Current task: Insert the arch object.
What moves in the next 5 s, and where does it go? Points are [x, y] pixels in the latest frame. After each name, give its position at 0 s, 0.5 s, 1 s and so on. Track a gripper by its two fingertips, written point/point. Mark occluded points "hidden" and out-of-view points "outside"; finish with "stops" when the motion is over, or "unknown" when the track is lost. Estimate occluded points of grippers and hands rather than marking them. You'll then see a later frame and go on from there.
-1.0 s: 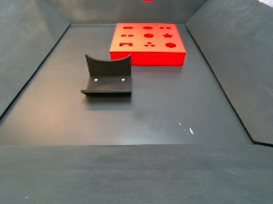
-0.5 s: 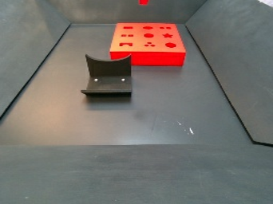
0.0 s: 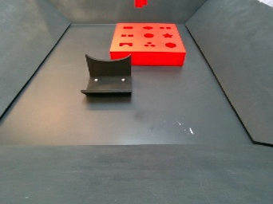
red arch peg: [141, 3] [140, 4] [138, 6] [134, 9] [129, 13] [125, 17] [125, 19] [126, 20] [126, 22] [124, 24] [125, 28]
robot gripper: outside outside outside outside outside outside outside outside [125, 4]/[125, 1] [122, 10]/[123, 7] [124, 20]/[125, 16]

